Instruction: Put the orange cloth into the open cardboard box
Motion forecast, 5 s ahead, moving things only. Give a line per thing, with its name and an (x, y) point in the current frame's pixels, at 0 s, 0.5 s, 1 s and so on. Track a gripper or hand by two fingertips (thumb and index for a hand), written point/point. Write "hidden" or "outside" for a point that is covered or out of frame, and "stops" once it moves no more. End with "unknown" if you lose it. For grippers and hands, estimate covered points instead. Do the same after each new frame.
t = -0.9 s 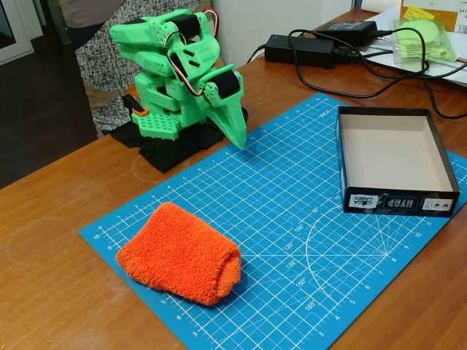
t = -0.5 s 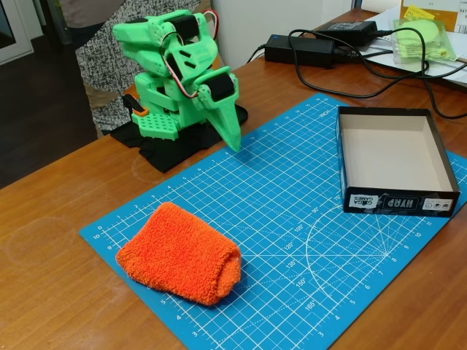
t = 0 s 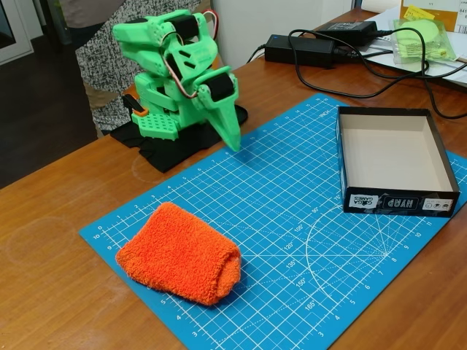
orange cloth: (180, 254) (180, 254) (180, 254) (180, 254) (180, 254) (182, 255) (183, 259) (183, 261) (194, 224) (299, 92) (358, 92)
gripper: (238, 150)/(238, 150) (229, 134)/(231, 130) (141, 177)/(126, 178) (163, 212)/(141, 225) (179, 184)/(156, 191) (175, 233)/(152, 248) (185, 266)/(165, 296) (177, 274)/(175, 277) (167, 242)/(166, 244) (315, 82)/(317, 82) (359, 106)/(361, 105)

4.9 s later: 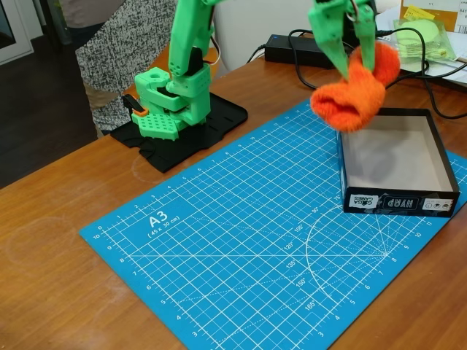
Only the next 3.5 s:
orange cloth: (355, 87) (369, 112) (383, 136) (393, 152) stops
human hand: outside outside outside (60, 330)/(102, 276) (53, 315)/(112, 249) outside outside outside
gripper: (357, 89)/(360, 89) (371, 107)/(373, 106) (389, 139)/(391, 138) (389, 151)/(413, 142) (393, 121)/(444, 100) (319, 66)/(320, 65) (256, 128)/(256, 128) (253, 137)/(253, 137)

